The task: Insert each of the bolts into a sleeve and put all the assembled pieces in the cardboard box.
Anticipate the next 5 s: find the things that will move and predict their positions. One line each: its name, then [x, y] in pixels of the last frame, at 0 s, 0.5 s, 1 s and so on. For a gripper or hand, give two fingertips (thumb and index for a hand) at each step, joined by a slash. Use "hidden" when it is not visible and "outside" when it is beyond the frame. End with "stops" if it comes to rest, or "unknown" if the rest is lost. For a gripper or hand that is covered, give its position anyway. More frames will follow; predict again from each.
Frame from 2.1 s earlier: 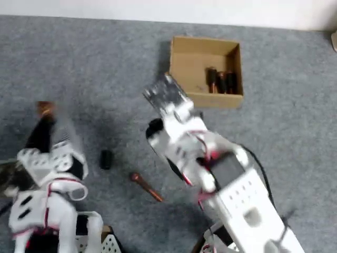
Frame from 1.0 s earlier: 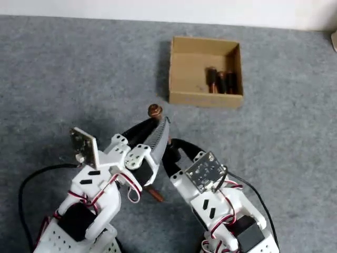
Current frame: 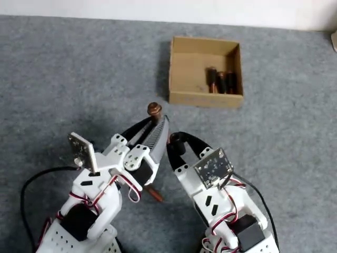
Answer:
copper bolt: [161, 124] [162, 124] [165, 128] [172, 137] [176, 141] [179, 145] [183, 149] [183, 151] [183, 152] [185, 152] [188, 151]
black sleeve: [178, 144] [173, 148] [175, 148] [179, 149] [181, 150] [182, 150] [184, 151] [183, 151] [183, 152] [185, 151] [187, 149]
left gripper: [154, 116]/[166, 115] [155, 116]/[167, 115] [160, 121]/[171, 121] [167, 131]/[179, 130] [170, 132]/[183, 134] [172, 134]/[188, 137] [174, 135]/[192, 140] [173, 132]/[191, 137] [174, 132]/[190, 138] [151, 119]/[162, 122] [128, 106]/[134, 106]
right gripper: [168, 141]/[180, 133] [164, 145]/[174, 138] [166, 144]/[176, 137] [171, 145]/[182, 138] [172, 146]/[184, 139] [174, 146]/[186, 139] [176, 147]/[187, 140] [175, 147]/[186, 141] [175, 149]/[186, 142] [176, 147]/[187, 140] [177, 145]/[189, 138]

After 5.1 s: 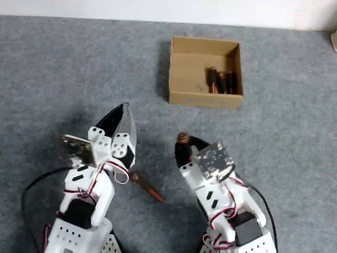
copper bolt: [188, 151] [212, 100] [220, 78] [217, 79] [213, 81] [210, 82] stops
black sleeve: [187, 149] hidden hidden hidden hidden [210, 82] stops
assembled copper bolt in black sleeve: [212, 80] [212, 80] [212, 80] [212, 80] [205, 80] [194, 81] [184, 84] [180, 85] stops
left gripper: [124, 104]/[128, 103] [118, 109]/[122, 108] [119, 111]/[127, 113] [120, 110]/[131, 112] [119, 109]/[131, 111] [105, 107]/[117, 109] [75, 113]/[87, 113] [67, 130]/[80, 130] [84, 142]/[97, 143] [101, 154]/[115, 157] [134, 180]/[156, 182]
right gripper: [177, 144]/[189, 137] [205, 97]/[216, 92] [215, 76]/[227, 73] [211, 77]/[224, 75] [206, 79]/[225, 76] [214, 67]/[242, 63] [218, 70]/[260, 62] [209, 106]/[257, 94] [208, 135]/[255, 118] [207, 164]/[253, 142] [206, 175]/[252, 151]
hand on the right: outside outside [249, 240]/[281, 217] [239, 243]/[269, 221] outside outside outside outside outside outside outside

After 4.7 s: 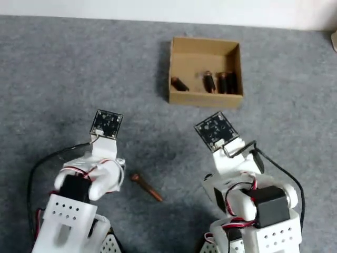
copper bolt: [146, 187] [146, 187] [146, 187] [147, 186] [150, 184] [152, 183] [148, 183] [146, 181] [120, 148] [54, 140] hidden
left gripper: [108, 159]/[122, 162] [136, 182]/[159, 184] [136, 186]/[158, 186] [133, 187]/[153, 186] [136, 188]/[158, 185] [137, 189]/[160, 185] [141, 188]/[153, 185] [141, 185]/[149, 184] [114, 156]/[124, 156] [50, 150]/[60, 148] [26, 150]/[34, 146]
right gripper: [206, 176]/[252, 151] [206, 175]/[252, 151] [206, 175]/[252, 151] [208, 175]/[253, 151] [211, 173]/[257, 152] [212, 173]/[259, 152] [212, 173]/[259, 152] [212, 175]/[258, 154] [213, 172]/[261, 151] [188, 168]/[229, 141] [159, 165]/[193, 142]

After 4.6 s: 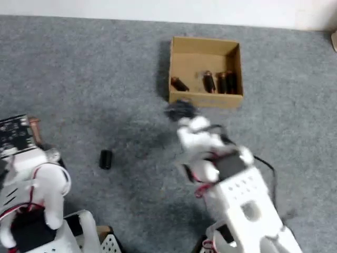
copper bolt: [38, 140] hidden hidden hidden hidden hidden hidden hidden hidden hidden [82, 106]
black sleeve: [106, 159] hidden hidden hidden hidden hidden hidden hidden hidden hidden [216, 142]
left gripper: [36, 150]/[46, 147] [24, 149]/[31, 146] [12, 148]/[15, 145] [0, 148]/[0, 143] [0, 148]/[0, 143] [0, 148]/[0, 143] [0, 148]/[0, 143] [0, 148]/[0, 143] [0, 148]/[0, 144] [33, 134]/[38, 132] [80, 119]/[89, 119]
right gripper: [182, 168]/[220, 138] [153, 164]/[187, 144] [124, 160]/[153, 149] [96, 157]/[120, 154] [97, 157]/[118, 156] [99, 158]/[115, 157] [101, 159]/[113, 159] [107, 125]/[119, 124] [159, 83]/[171, 80] [191, 106]/[204, 102] [209, 138]/[222, 134]

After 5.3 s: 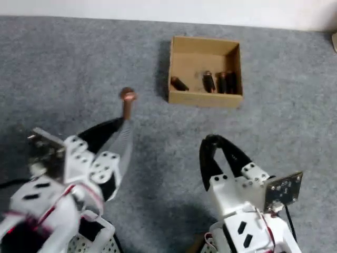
copper bolt: [127, 109] [154, 80] [167, 92] [170, 95] [171, 100] [171, 105] [172, 111] [174, 118] [175, 129] [175, 142] [174, 146]
black sleeve: [211, 145] [199, 124] [176, 132] [179, 132] [176, 137] [174, 142] [174, 142] [176, 140] [176, 140] [175, 141] [173, 142]
left gripper: [123, 119]/[131, 120] [150, 90]/[157, 93] [164, 98]/[170, 100] [167, 101]/[173, 103] [167, 107]/[174, 108] [167, 112]/[173, 114] [168, 117]/[175, 119] [170, 123]/[177, 125] [167, 129]/[178, 132] [159, 130]/[180, 137] [161, 134]/[182, 140]
right gripper: [204, 140]/[217, 137] [192, 120]/[205, 116] [170, 129]/[181, 124] [172, 128]/[183, 124] [170, 133]/[181, 129] [167, 138]/[178, 133] [168, 138]/[179, 133] [170, 137]/[181, 132] [169, 137]/[182, 132] stops

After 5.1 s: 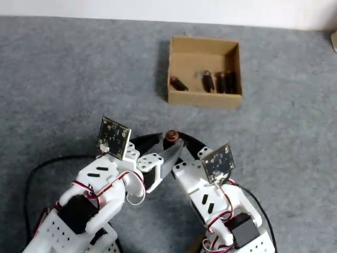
copper bolt: [209, 82] [209, 82] [209, 82] [209, 82] [209, 82] [209, 82] [209, 82] [207, 82] [198, 83] stops
black sleeve: [209, 83] [209, 83] [209, 83] [209, 83] [209, 83] [209, 83] [209, 83] [207, 83] [198, 84] stops
copper bolt: [173, 147] [176, 144] [187, 142] [198, 137] hidden hidden hidden hidden [217, 80] stops
black sleeve: [173, 142] [175, 141] [187, 139] [198, 133] hidden hidden hidden hidden [221, 88] stops
assembled copper bolt in black sleeve: [222, 83] [222, 83] [222, 83] [222, 83] hidden hidden [222, 83] [218, 84] [210, 84] stops
left gripper: [162, 134]/[183, 140] [143, 126]/[166, 135] [122, 120]/[136, 126] [104, 113]/[111, 116] [104, 112]/[109, 113] [105, 111]/[109, 113] [106, 111]/[111, 114] [106, 111]/[111, 114] [106, 112]/[111, 114] [110, 114]/[116, 118] [116, 121]/[122, 125]
right gripper: [167, 139]/[179, 133] [169, 138]/[182, 131] [180, 135]/[193, 130] [191, 129]/[204, 125] [205, 104]/[218, 101] [219, 83]/[232, 81] [223, 82]/[236, 81] [220, 76]/[239, 74] [230, 51]/[261, 49] [251, 42]/[298, 42] [258, 138]/[315, 142]
hand on the right: outside outside outside outside outside [276, 249]/[303, 229] [270, 244]/[310, 227] [278, 244]/[316, 246] outside outside outside

